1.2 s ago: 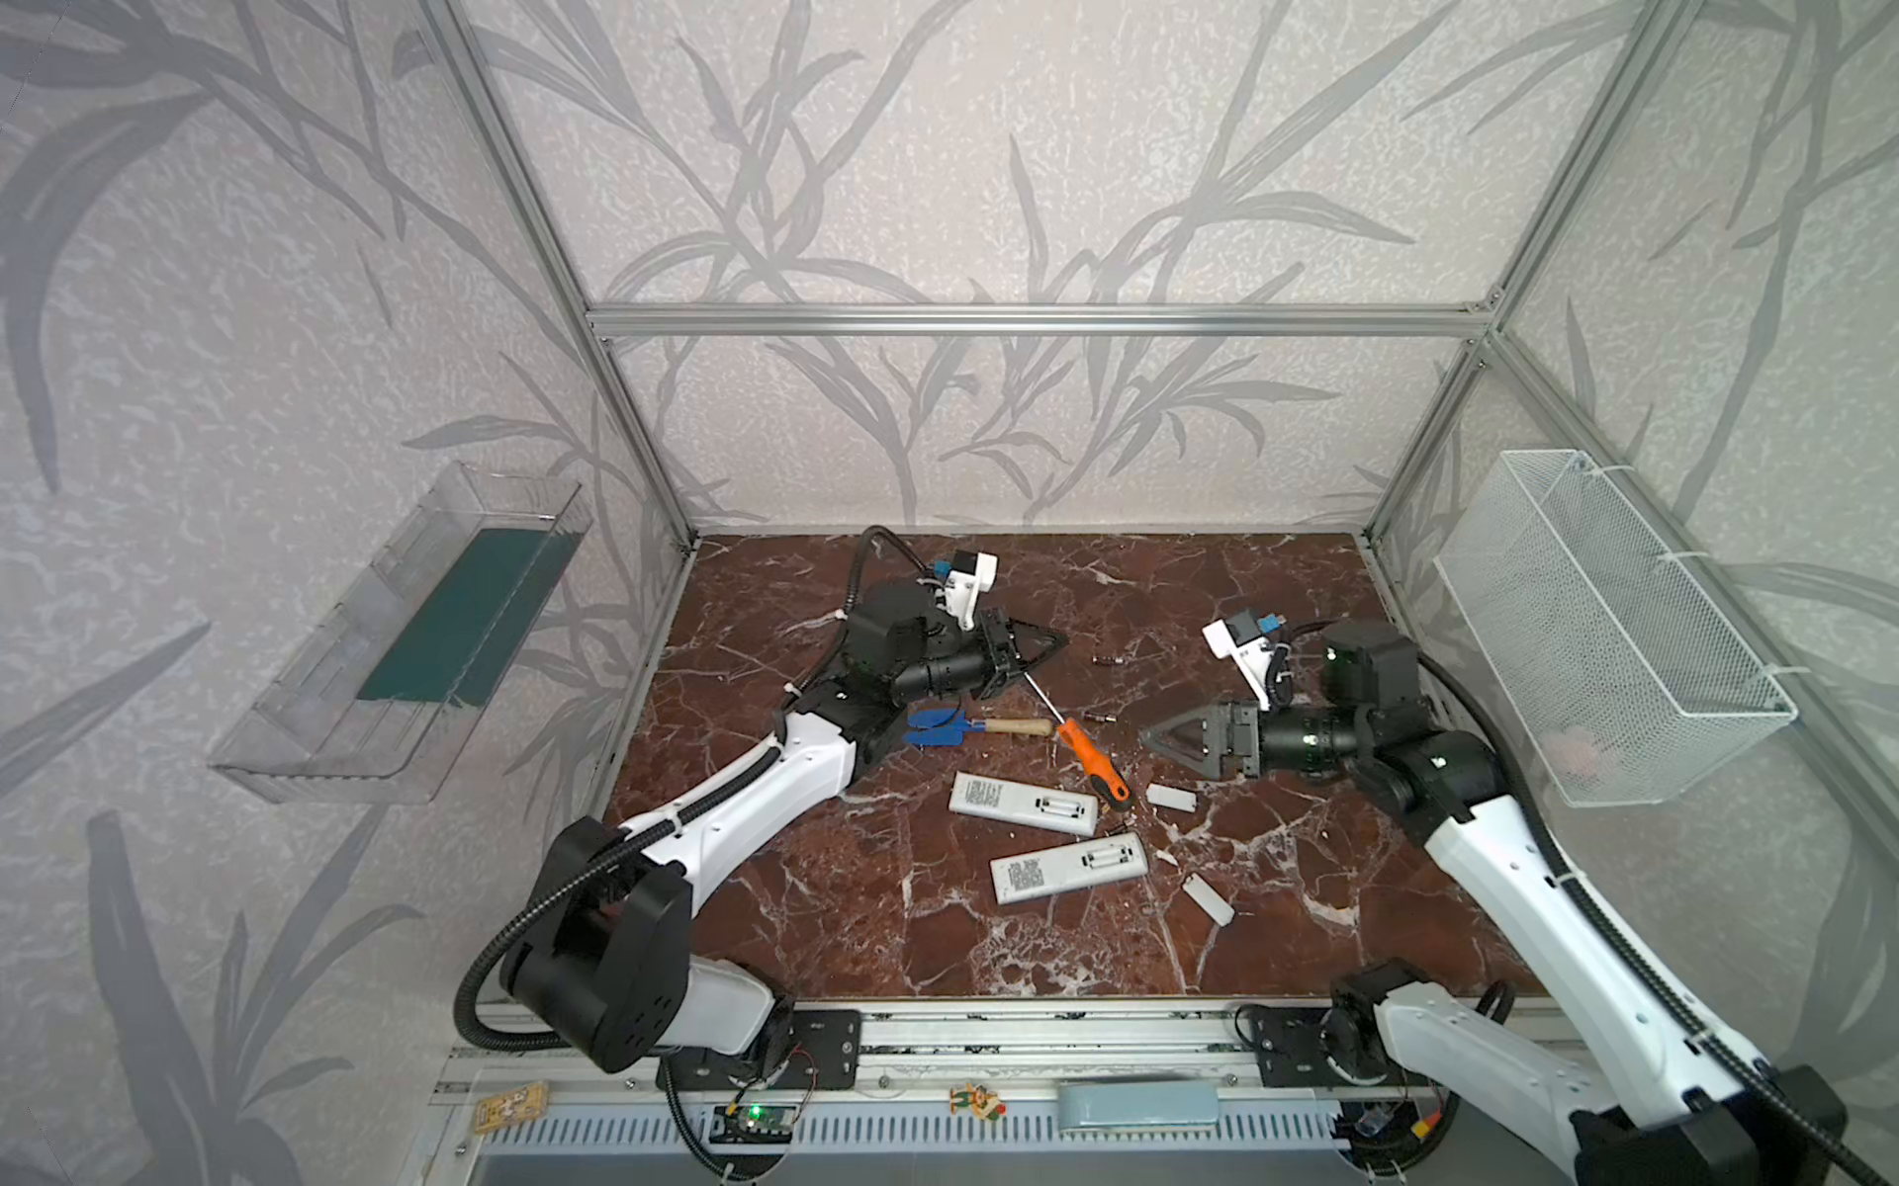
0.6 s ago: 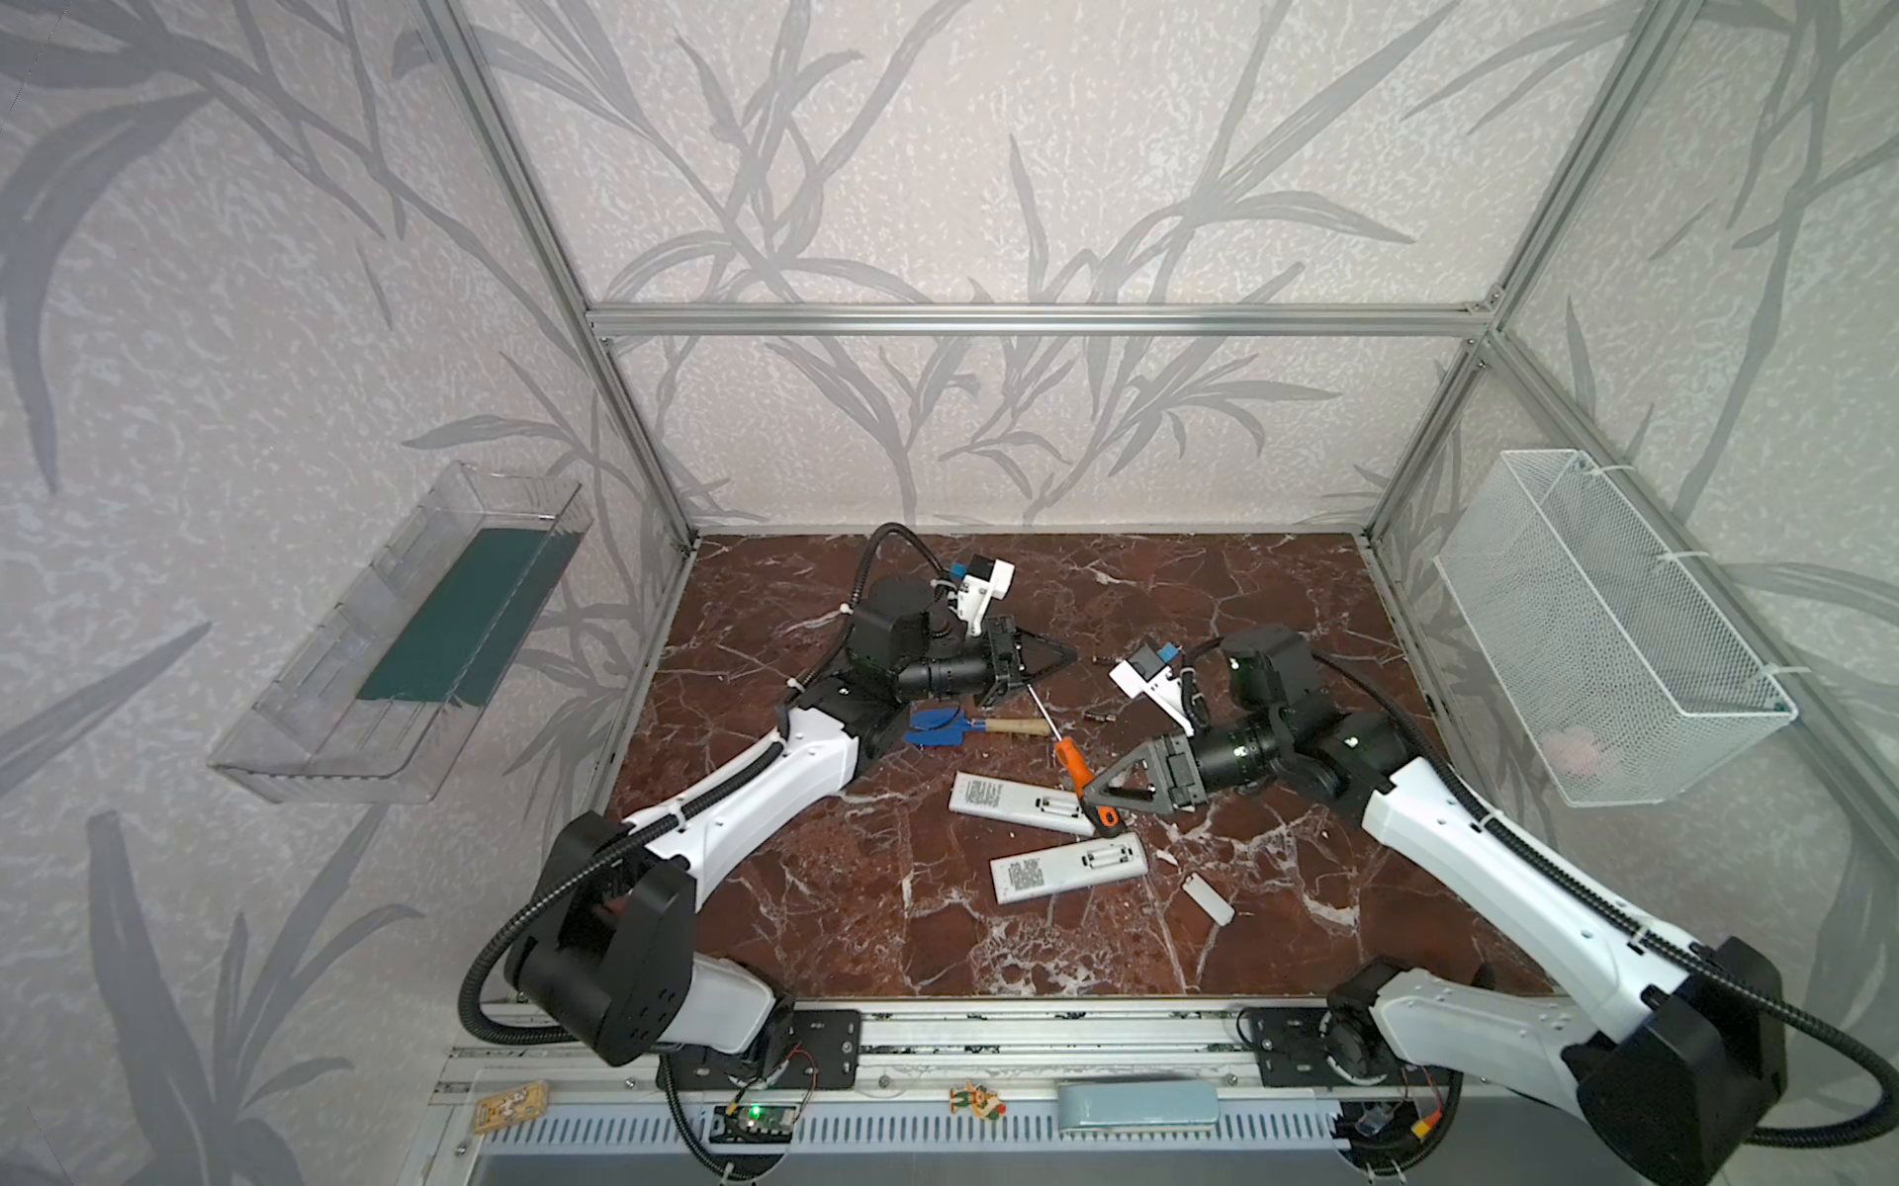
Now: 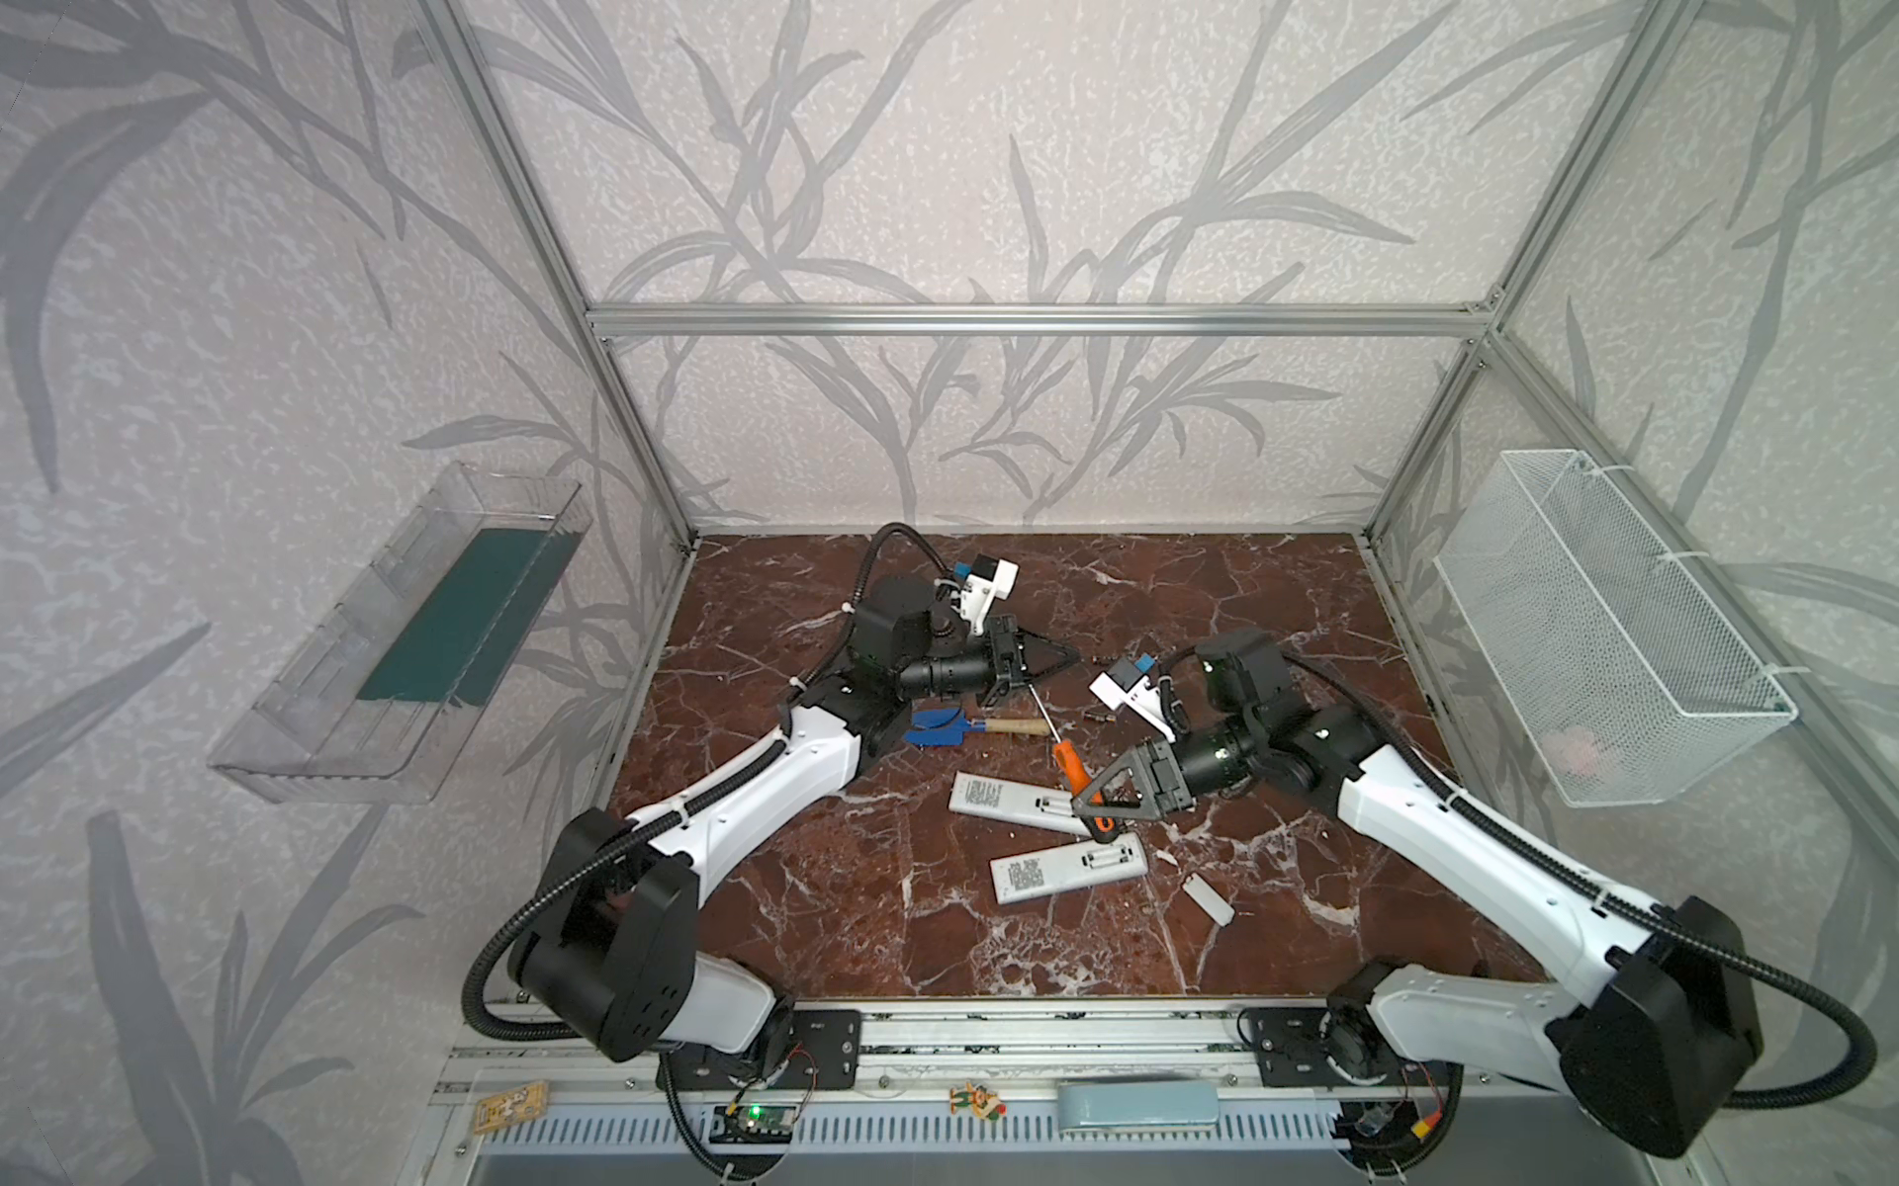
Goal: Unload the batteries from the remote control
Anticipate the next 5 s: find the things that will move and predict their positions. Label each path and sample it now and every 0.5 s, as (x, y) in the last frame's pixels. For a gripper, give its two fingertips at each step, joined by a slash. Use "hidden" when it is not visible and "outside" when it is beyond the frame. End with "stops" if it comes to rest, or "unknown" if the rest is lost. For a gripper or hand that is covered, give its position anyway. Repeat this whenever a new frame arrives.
orange-handled screwdriver: (1074, 771) (1074, 771) (1138, 726) (1180, 691) (1179, 681) (1181, 687) (1178, 694) stops
robot's left gripper: (1078, 656)/(1079, 655) (1077, 655)/(1078, 654) (977, 645)/(998, 624) (885, 688)/(916, 666) (886, 725)/(919, 704) (890, 736)/(922, 715) stops
robot's right gripper: (1074, 809)/(1081, 805) (1075, 810)/(1078, 807) (1136, 774)/(1152, 775) (1175, 727)/(1198, 724) (1181, 716)/(1203, 714) (1174, 721)/(1195, 719) (1169, 732)/(1190, 731) (1165, 739)/(1187, 738) (1148, 737)/(1198, 734) (1158, 684)/(1226, 678) (1180, 626)/(1251, 615)

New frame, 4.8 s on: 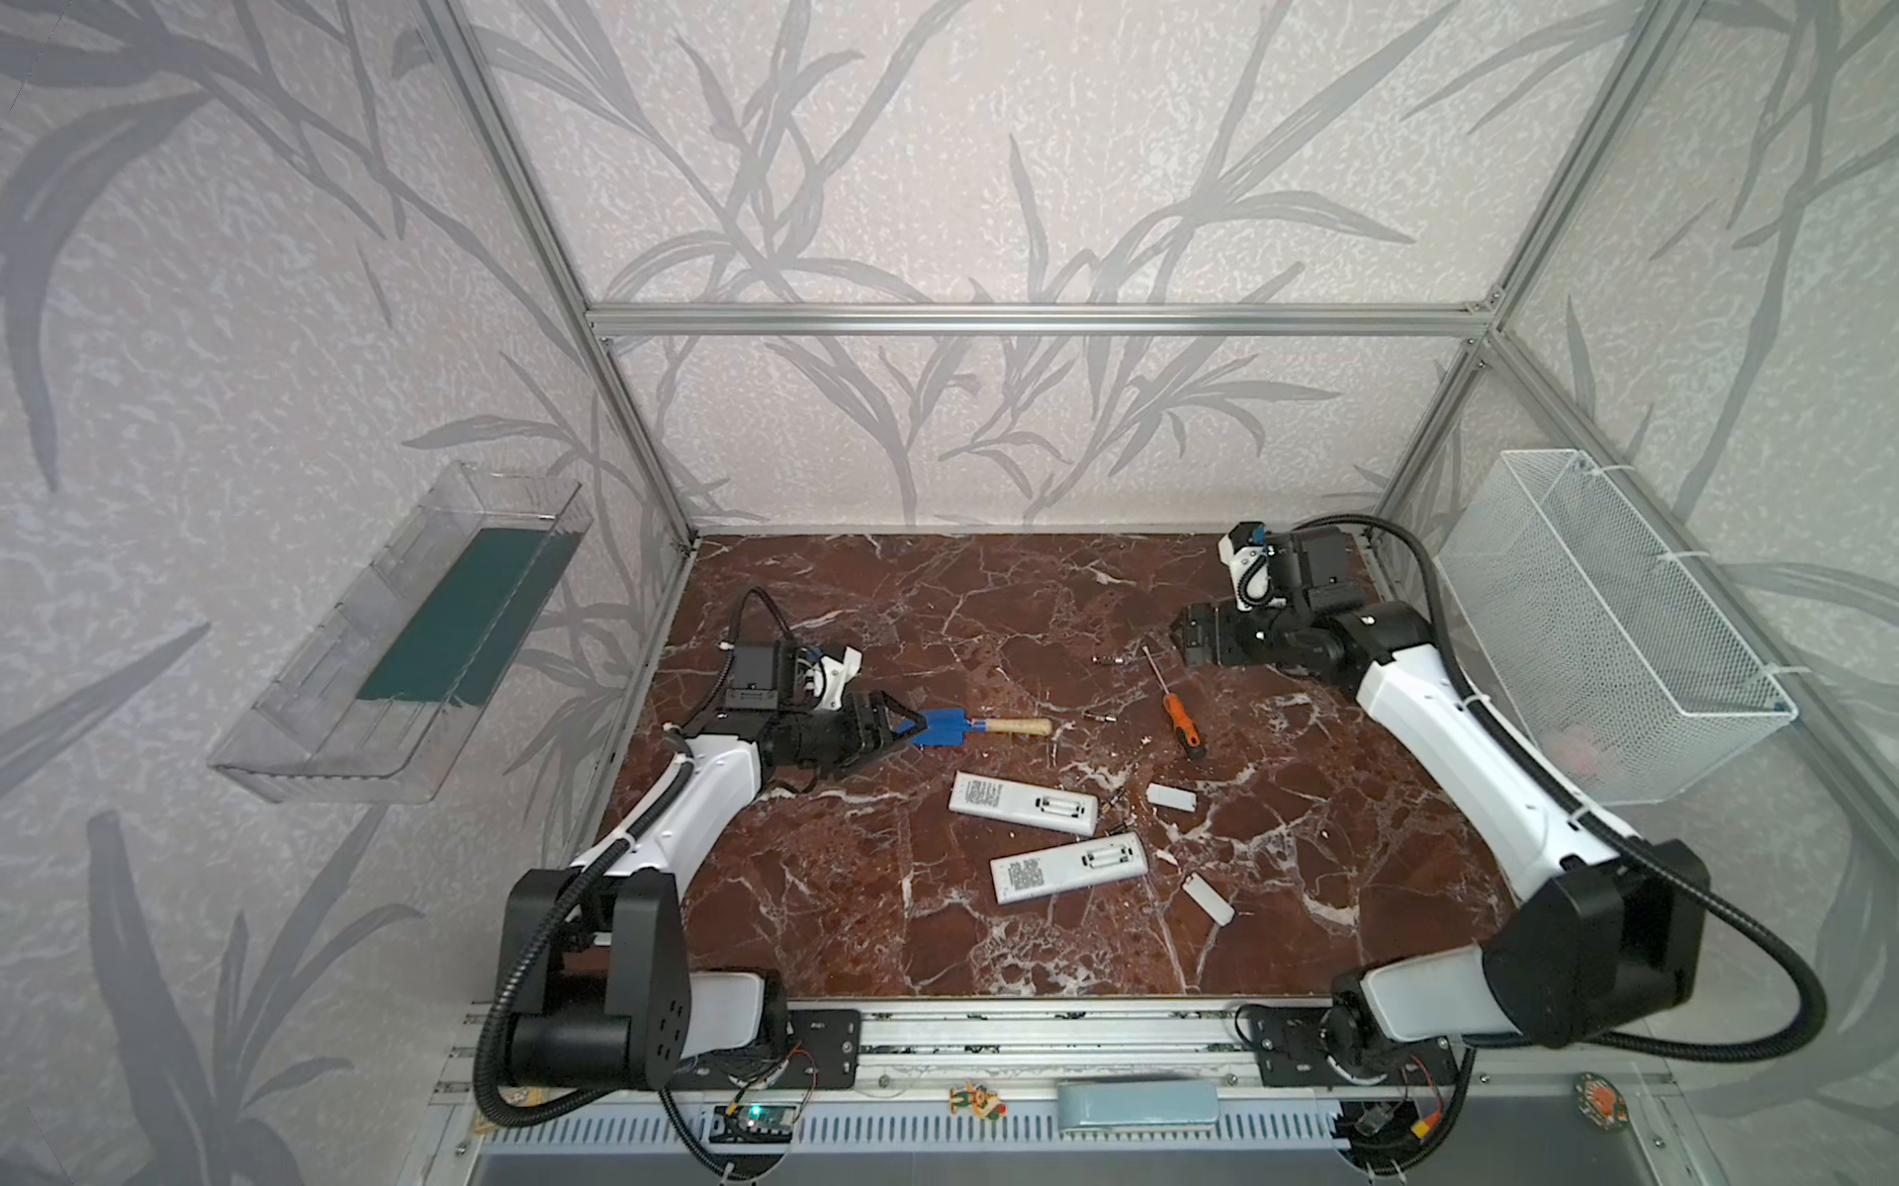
robot's left gripper: (890, 745)/(923, 723) (872, 745)/(919, 715) (816, 713)/(877, 690) (757, 717)/(832, 699) (740, 695)/(817, 685) (762, 699)/(833, 695) (751, 688)/(823, 680) stops
robot's right gripper: (1172, 631)/(1244, 627) (1191, 664)/(1264, 644) (1224, 665)/(1302, 651) (1218, 691)/(1290, 681) (1205, 707)/(1274, 693) stops

